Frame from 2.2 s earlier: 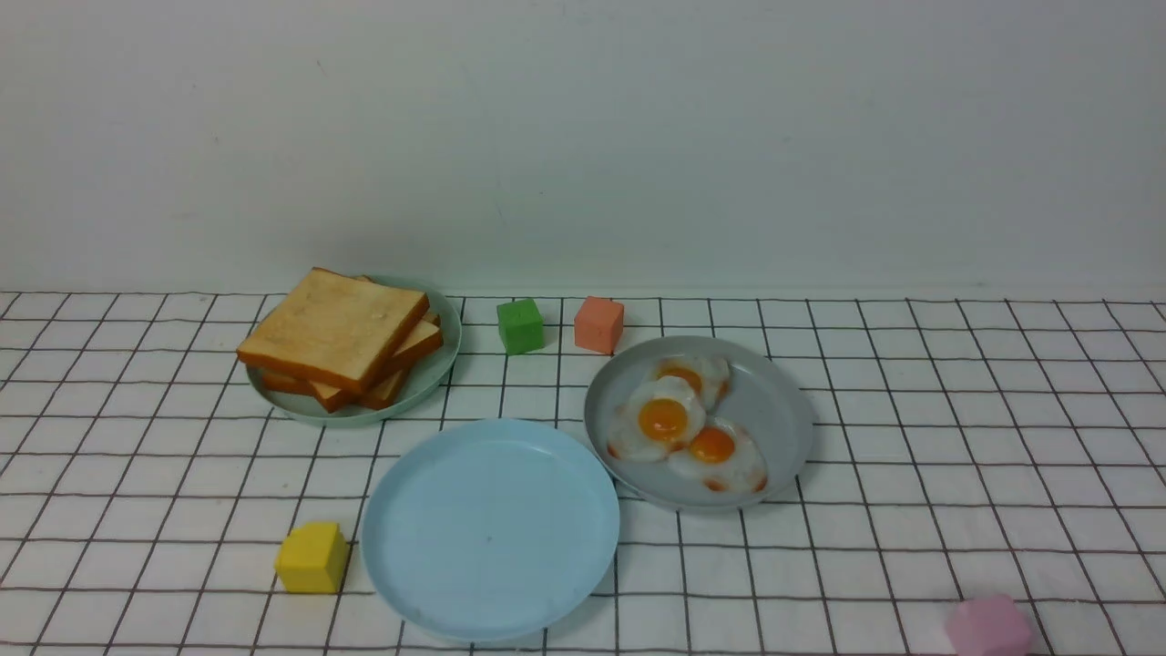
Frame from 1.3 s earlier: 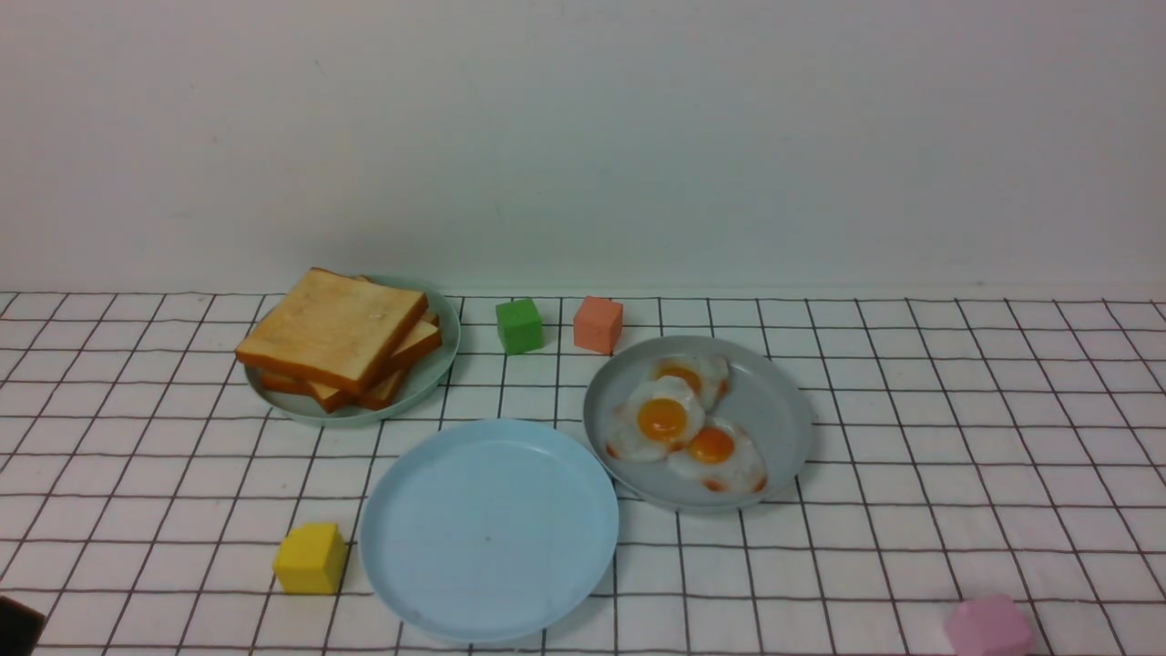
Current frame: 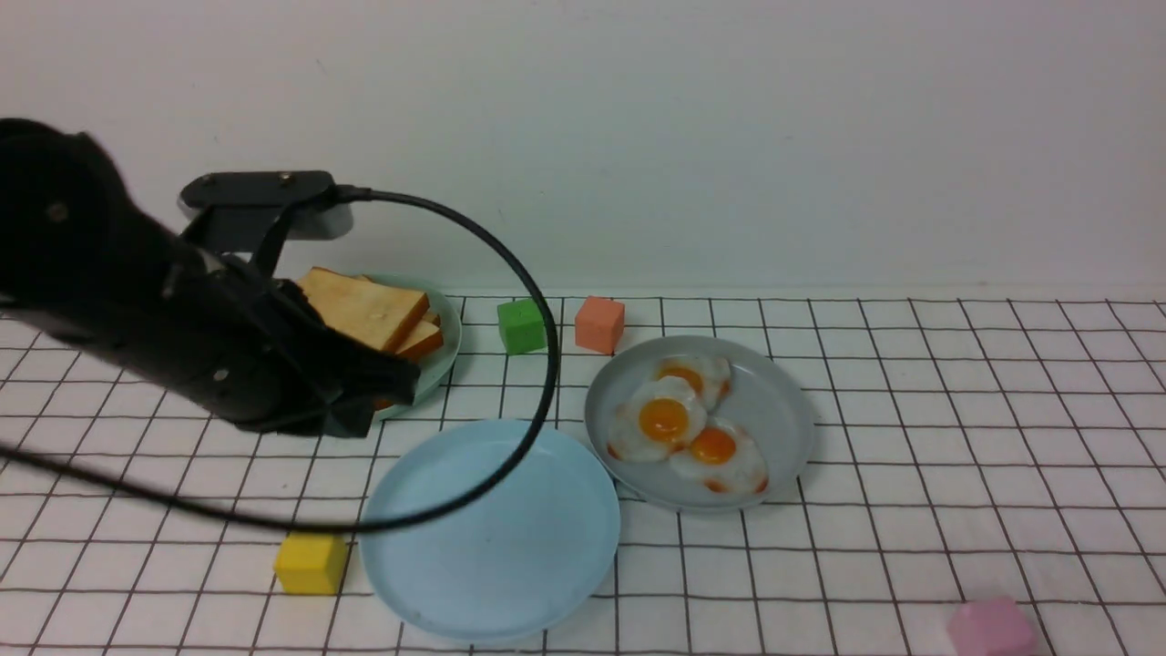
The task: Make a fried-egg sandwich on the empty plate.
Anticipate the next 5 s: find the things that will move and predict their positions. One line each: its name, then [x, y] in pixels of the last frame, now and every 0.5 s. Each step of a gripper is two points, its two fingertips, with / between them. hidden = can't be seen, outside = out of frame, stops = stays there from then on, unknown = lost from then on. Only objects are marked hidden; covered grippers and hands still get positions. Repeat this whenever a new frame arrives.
toast slice: [333, 330] [333, 330] [333, 330] [348, 348] [420, 439] [480, 500] [494, 523] stops
robot's left gripper: [358, 423]/[358, 423] [374, 310]/[382, 311] [360, 331]/[413, 349] [381, 336]/[382, 337] [450, 368]/[451, 369] [521, 504]/[526, 509] [516, 465]/[566, 501] [311, 435]/[311, 435] [226, 512]/[226, 512] [230, 507]/[230, 507] [240, 509]/[240, 509]
robot's right gripper: outside outside outside outside outside outside outside [889, 455]/[912, 453] [720, 400]/[751, 399] [676, 387]/[706, 386] [672, 386]/[701, 386]

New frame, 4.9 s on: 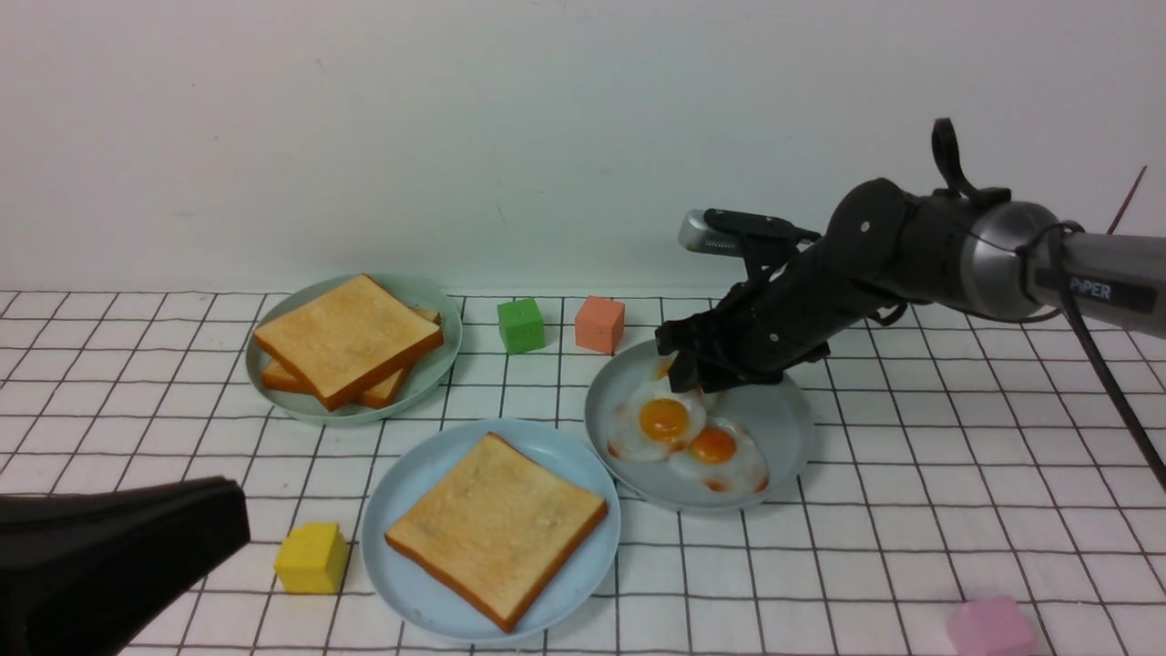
fried egg: [658, 419] [658, 419] [650, 421] [663, 366] [508, 457] [473, 493] [479, 505] [486, 518] stops
robot's left gripper: [234, 508]/[234, 508] [247, 510]/[248, 511] [247, 511]/[248, 512] [245, 519]/[247, 520] [157, 507]/[161, 508] [148, 500]/[154, 501] [139, 519]/[146, 521] [313, 520]/[313, 520] [314, 377]/[314, 377] [328, 341]/[369, 363] [342, 363]/[367, 378]
robot's right gripper: [672, 383]/[701, 383] [669, 390]/[698, 391] [675, 393]/[691, 393] [683, 339]/[693, 339] [526, 403]/[536, 404] [500, 454]/[511, 454] [544, 455]/[596, 446] [879, 365]/[892, 360] [1051, 443]/[1057, 440] [1045, 483]/[1055, 479] [1014, 486]/[1025, 481]

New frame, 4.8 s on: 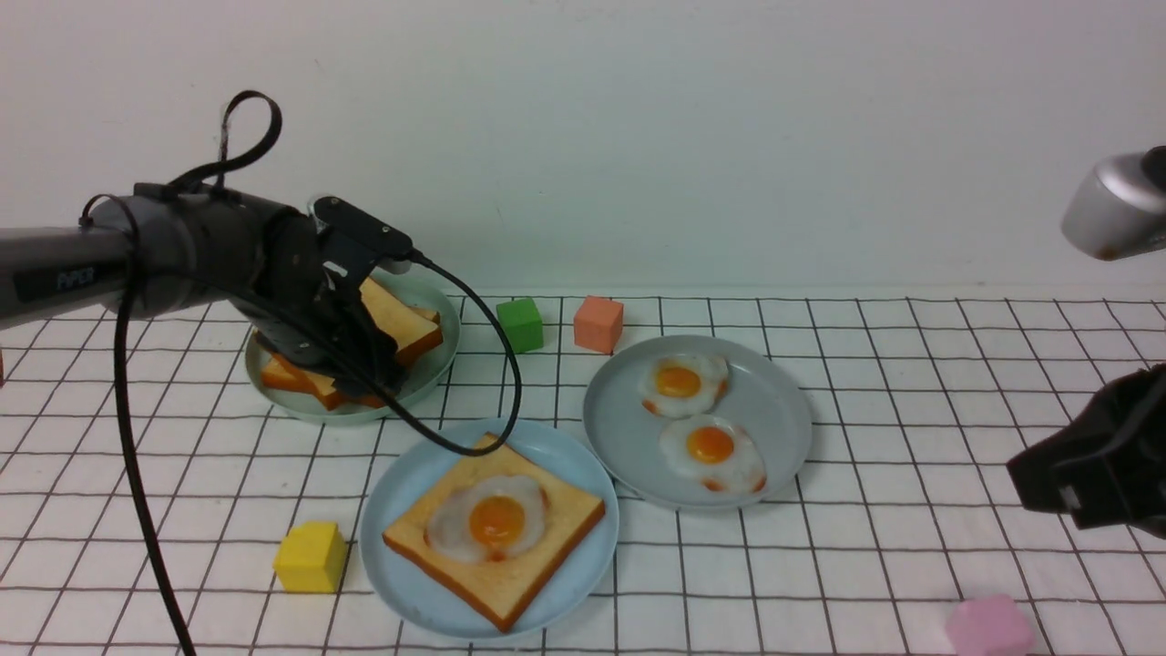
toast slice: [348, 341] [313, 310] [447, 462] [484, 504] [489, 511] stops
robot's left gripper: [329, 355]/[374, 383] [333, 320]/[342, 325] [475, 499]/[484, 506] [510, 524]/[519, 531] [497, 515]/[545, 549] [458, 345]/[458, 345] [196, 644]/[196, 644] outside stops
robot's right gripper: [1022, 483]/[1032, 478] [1008, 491]/[1020, 486] [1039, 489]/[1054, 483] [1122, 497]/[1137, 489] [1131, 513]/[1149, 504] outside outside outside outside outside outside

